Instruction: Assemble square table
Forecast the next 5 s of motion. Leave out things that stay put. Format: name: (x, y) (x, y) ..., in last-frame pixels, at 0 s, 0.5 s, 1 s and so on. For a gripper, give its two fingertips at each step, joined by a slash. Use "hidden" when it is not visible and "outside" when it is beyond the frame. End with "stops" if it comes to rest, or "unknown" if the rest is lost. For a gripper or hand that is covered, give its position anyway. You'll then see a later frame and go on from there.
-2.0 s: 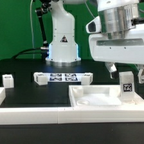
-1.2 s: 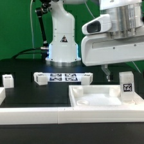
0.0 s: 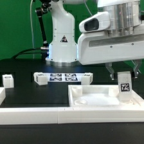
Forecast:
white table leg: (125, 87) (128, 87) (130, 87) (131, 87) (130, 87) (128, 87) stops
gripper: (118, 79)/(130, 77) (122, 77)/(133, 78) (126, 76)/(134, 79) (129, 76)/(134, 80) (130, 76)/(133, 80) (122, 74)/(138, 81) (120, 76)/(143, 80) (117, 77)/outside (116, 79)/(143, 78) (122, 79)/(135, 78) (124, 79)/(135, 79)

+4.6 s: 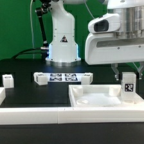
gripper: (122, 79)/(135, 78) (124, 78)/(136, 80) (127, 78)/(135, 81) (128, 78)/(132, 81) (125, 75)/(136, 83) (122, 73)/outside (116, 76)/(143, 77) (115, 79)/(142, 76) (116, 82)/(141, 77) (123, 80)/(134, 78) (122, 80)/(134, 79)

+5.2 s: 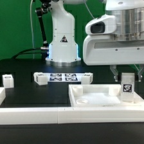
white table leg: (128, 88) (128, 88) (130, 89) (131, 89) (130, 89) stops
gripper: (122, 80)/(134, 80) (122, 80)/(134, 82) (123, 80)/(132, 83) (126, 79)/(130, 83) (128, 78)/(129, 83) (125, 78)/(133, 87) (120, 79)/(138, 86) (117, 80)/(143, 83) (117, 80)/outside (119, 81)/(140, 80) (123, 80)/(136, 80)

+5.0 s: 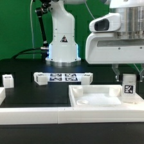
gripper: (123, 80)/(136, 80) (122, 80)/(134, 81) (124, 80)/(132, 82) (127, 79)/(130, 83) (127, 79)/(129, 83) (123, 77)/(134, 84) (118, 78)/(139, 82) (116, 79)/(143, 81) (115, 80)/(143, 80) (122, 80)/(135, 80) (123, 80)/(136, 81)

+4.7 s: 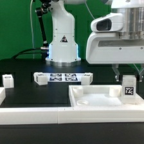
gripper: (123, 80)/(135, 80) (124, 80)/(136, 81) (127, 79)/(136, 82) (130, 79)/(135, 82) (133, 79)/(133, 82) (129, 77)/(135, 85) (124, 78)/(141, 85) (117, 78)/(143, 84) (116, 80)/outside (120, 81)/(138, 81) (123, 80)/(136, 82)

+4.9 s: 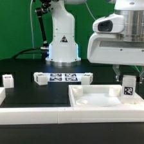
white table leg: (128, 90) (129, 90) (130, 90) (130, 89) (131, 88) (130, 88) (130, 89) (129, 89) stops
white square tabletop: (105, 98) (106, 98) (106, 97) (106, 95) (106, 92) (106, 92) (105, 94) (105, 96) (105, 97) stops
gripper: (123, 80)/(136, 82) (125, 80)/(136, 82) (127, 79)/(136, 82) (129, 79)/(135, 83) (133, 77)/(134, 81) (133, 77)/(134, 81) (131, 75)/(135, 83) (131, 75)/(140, 80) (131, 75)/(142, 81) (129, 74)/outside (127, 72)/outside

